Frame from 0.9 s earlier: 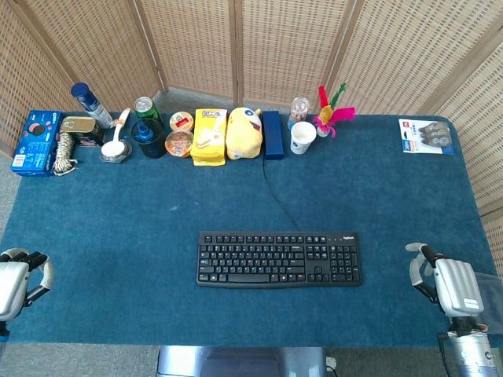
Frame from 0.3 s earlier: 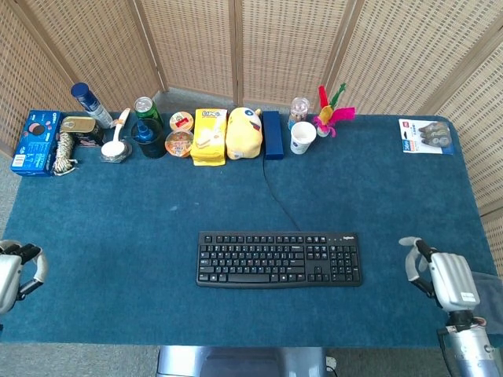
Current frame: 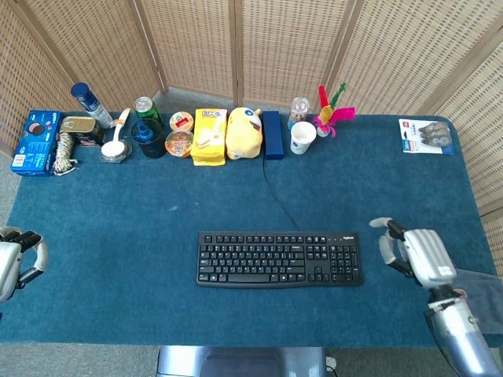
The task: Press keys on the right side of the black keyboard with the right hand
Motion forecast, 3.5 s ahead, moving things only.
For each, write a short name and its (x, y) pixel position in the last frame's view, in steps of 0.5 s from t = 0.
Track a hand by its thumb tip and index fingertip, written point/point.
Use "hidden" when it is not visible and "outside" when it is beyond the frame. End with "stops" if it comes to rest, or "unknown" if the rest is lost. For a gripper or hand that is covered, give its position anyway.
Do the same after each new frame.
left robot hand: (41, 240)/(36, 247) (46, 238)/(41, 247) (53, 240)/(47, 249) (54, 240)/(48, 249) (54, 240)/(48, 249) (51, 242)/(46, 251) stops
right robot hand: (387, 233)/(370, 224) (332, 220)/(325, 224) (328, 234)/(326, 242) (326, 238)/(325, 245) (324, 240)/(323, 247) (324, 239)/(322, 247) (323, 238)/(322, 246) (334, 226)/(335, 234)

